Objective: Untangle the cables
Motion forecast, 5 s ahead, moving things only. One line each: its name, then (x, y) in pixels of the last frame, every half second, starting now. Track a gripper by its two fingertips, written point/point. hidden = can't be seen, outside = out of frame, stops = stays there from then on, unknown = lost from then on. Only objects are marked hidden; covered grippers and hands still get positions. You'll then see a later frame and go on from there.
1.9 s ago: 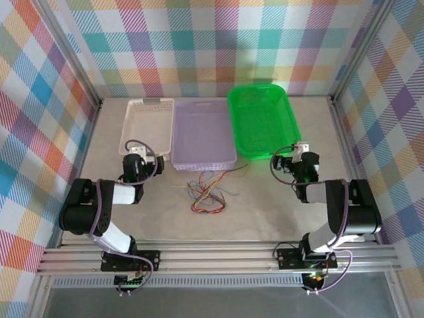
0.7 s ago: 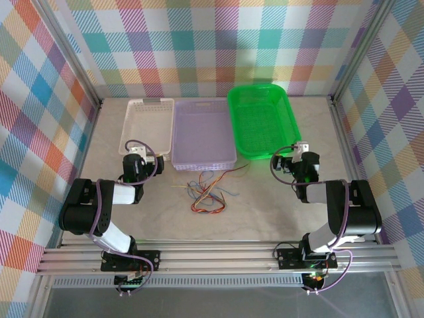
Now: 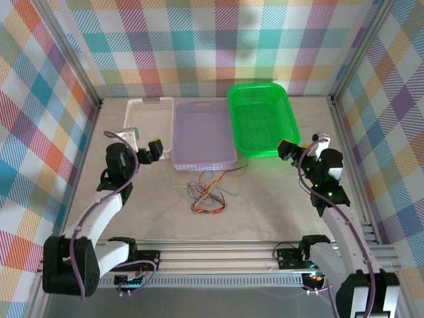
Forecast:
tangled bundle of coloured cables: (208, 193) (208, 193) (208, 193) (208, 193) (208, 193) (208, 192) (203, 187) (202, 178) (204, 168) (207, 161) (210, 157)
blue cable: (204, 190) (204, 190) (204, 190) (204, 190) (204, 190) (204, 190) (200, 187) (200, 180) (204, 171) (206, 165) (207, 162)
blue cable: (209, 192) (209, 192) (209, 192) (209, 192) (209, 192) (209, 192) (203, 188) (203, 182) (207, 174) (210, 168) (210, 164)
robot's left gripper: (134, 141)/(157, 140) (129, 168)/(147, 152) (119, 180)/(138, 164) (119, 184)/(137, 167) (119, 184)/(137, 167) (119, 184)/(137, 167) (119, 184)/(138, 167) (134, 178)/(149, 163) (156, 174)/(163, 161) (188, 184)/(194, 177) (207, 189)/(216, 190)
robot's right gripper: (283, 141)/(302, 145) (240, 173)/(259, 172) (192, 200)/(212, 192) (190, 206)/(207, 200) (187, 204)/(203, 199) (193, 204)/(203, 201) (200, 204)/(200, 204) (198, 195)/(199, 195) (205, 174)/(205, 174) (203, 161)/(203, 161) (207, 156)/(207, 156)

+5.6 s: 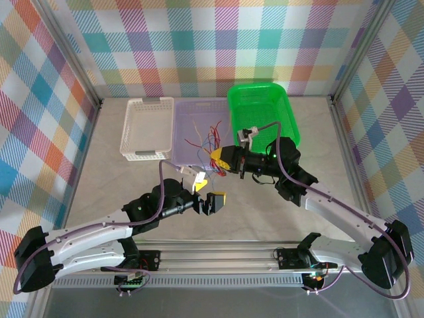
tangled bundle of coloured cables: (213, 152) (212, 158) (212, 161) (209, 163) (207, 163) (201, 169) (201, 169) (202, 170) (199, 170) (212, 167) (213, 170)
blue cable: (208, 158) (207, 163) (208, 166) (206, 169) (205, 169) (201, 174) (201, 175) (201, 177) (197, 179) (207, 178) (211, 178)
blue cable: (211, 160) (211, 165) (211, 169) (209, 172) (207, 172) (205, 178) (206, 181) (208, 183) (207, 182) (215, 182) (219, 185)
robot's left gripper: (207, 182)/(225, 194) (210, 174)/(226, 186) (214, 173)/(225, 181) (213, 175)/(220, 180) (214, 179)/(215, 179) (208, 182)/(209, 183) (212, 183)/(212, 183) (208, 179)/(209, 180) (206, 176)/(207, 176) (203, 182)/(203, 183) (208, 183)/(208, 183)
robot's right gripper: (213, 155)/(213, 155) (211, 160)/(211, 160) (209, 163)/(209, 163) (207, 166)/(207, 166) (209, 166)/(209, 166) (237, 152)/(240, 162) (216, 165)/(220, 175) (208, 170)/(210, 176) (204, 174)/(204, 174) (232, 176)/(232, 176) (239, 181)/(239, 181)

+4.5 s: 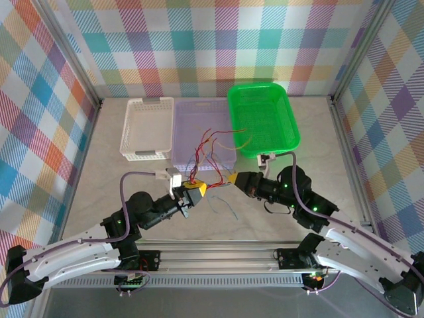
tangled bundle of coloured cables: (212, 167) (213, 170) (211, 174) (219, 177) (220, 176) (221, 173) (226, 171) (223, 172) (220, 169) (216, 166) (217, 166)
blue cable: (207, 178) (211, 178) (208, 183) (217, 186) (217, 185) (217, 183) (222, 182) (219, 181) (217, 178) stops
blue cable: (215, 182) (219, 185) (217, 187) (225, 191) (225, 190) (225, 188) (229, 185) (227, 182) (224, 178) (221, 175) (222, 176)
robot's left gripper: (203, 182)/(203, 183) (207, 183)/(208, 183) (209, 182)/(210, 182) (217, 189)/(217, 189) (214, 185)/(215, 185) (210, 181)/(211, 182) (196, 178)/(199, 179) (191, 179)/(203, 182) (200, 188)/(208, 193) (212, 192)/(224, 201) (216, 186)/(228, 193)
robot's right gripper: (232, 176)/(232, 176) (239, 181)/(239, 181) (242, 165)/(251, 166) (225, 168)/(231, 167) (222, 175)/(225, 175) (230, 169)/(230, 169) (239, 154)/(239, 154) (234, 158)/(235, 158) (229, 152)/(229, 152) (226, 150)/(226, 150) (224, 151)/(224, 152)

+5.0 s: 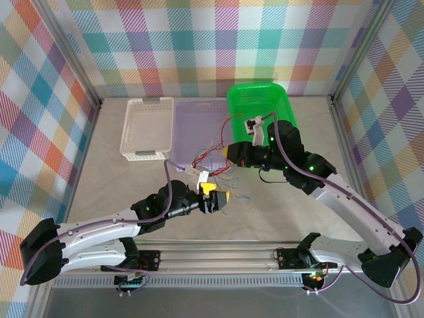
tangled bundle of coloured cables: (217, 166) (222, 176) (219, 181) (208, 187) (194, 193) (212, 184) (211, 184) (213, 180) (220, 178) (226, 176) (237, 176)
blue cable: (215, 176) (211, 193) (204, 193) (193, 196) (185, 194) (202, 183) (199, 183) (194, 180) (186, 173) (178, 165) (167, 155)
blue cable: (222, 176) (225, 191) (216, 196) (207, 199) (195, 204) (219, 191) (213, 188) (212, 183) (218, 179) (224, 175) (234, 173)
robot's left gripper: (216, 186)/(228, 193) (221, 186)/(221, 186) (203, 186)/(203, 186) (194, 182)/(194, 182) (197, 173)/(197, 173) (212, 166)/(212, 166) (216, 165)/(216, 165) (204, 165)/(204, 165) (189, 161)/(189, 161) (177, 155)/(177, 155) (156, 154)/(156, 154)
robot's right gripper: (224, 151)/(224, 152) (230, 150)/(230, 150) (254, 150)/(255, 151) (269, 158)/(269, 158) (267, 159)/(267, 159) (224, 172)/(236, 164) (220, 178)/(226, 170) (225, 172)/(225, 172) (229, 174)/(230, 174) (248, 173)/(248, 172) (257, 172)/(257, 172)

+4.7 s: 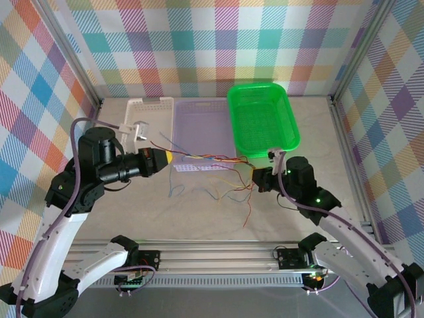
tangled bundle of coloured cables: (229, 175) (243, 176) (257, 177) (260, 170) (260, 161) (258, 160) (253, 162) (249, 160) (246, 158) (244, 161) (244, 163)
blue cable: (174, 162) (162, 150) (149, 138) (151, 122) (154, 106) (153, 108) (154, 119) (154, 125) (154, 131) stops
blue cable: (226, 174) (240, 173) (254, 173) (257, 168) (252, 158) (247, 155) (243, 158) (240, 154) (237, 150) (237, 152) (238, 154)
robot's left gripper: (169, 154)/(169, 154) (145, 150)/(145, 150) (121, 130)/(121, 130) (141, 110)/(141, 110) (146, 82)/(146, 82) (139, 79)/(139, 79) (142, 107)/(142, 107) (145, 121)/(146, 120) (142, 124)/(151, 116) (142, 122)/(152, 108) (197, 151)/(208, 147)
robot's right gripper: (253, 171)/(253, 171) (262, 173)/(262, 173) (283, 184)/(283, 184) (280, 176)/(281, 176) (288, 163)/(289, 162) (286, 162)/(287, 162) (283, 164)/(283, 163) (276, 160)/(276, 160) (273, 160)/(273, 160) (269, 161)/(270, 161) (267, 162)/(267, 162)

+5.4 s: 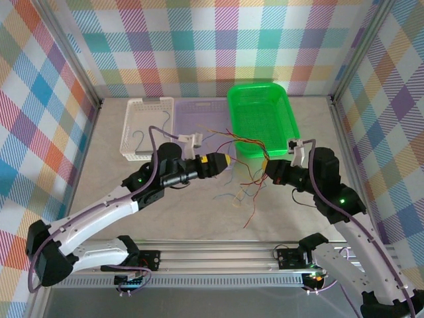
tangled bundle of coloured cables: (244, 164) (241, 166) (233, 174) (225, 181) (219, 186) (219, 185) (212, 184) (207, 184) (206, 184) (207, 184) (212, 181)
blue cable: (239, 155) (238, 159) (228, 167) (217, 175) (209, 180) (208, 173) (203, 168) (198, 164) (200, 161) (199, 157) (191, 144)
robot's left gripper: (217, 160)/(229, 159) (230, 158)/(235, 158) (220, 152)/(221, 152) (216, 152)/(216, 152) (218, 147)/(218, 147) (223, 138)/(223, 138) (220, 133)/(220, 133) (217, 130)/(217, 130) (215, 128)/(215, 128) (215, 128)/(215, 128) (190, 118)/(190, 118)
robot's right gripper: (263, 163)/(264, 163) (258, 165)/(259, 165) (259, 171)/(259, 171) (255, 176)/(259, 176) (251, 179)/(262, 178) (236, 180)/(248, 176) (232, 183)/(233, 182) (228, 188)/(235, 184) (224, 187)/(232, 180) (223, 190)/(227, 187) (229, 188)/(229, 187)

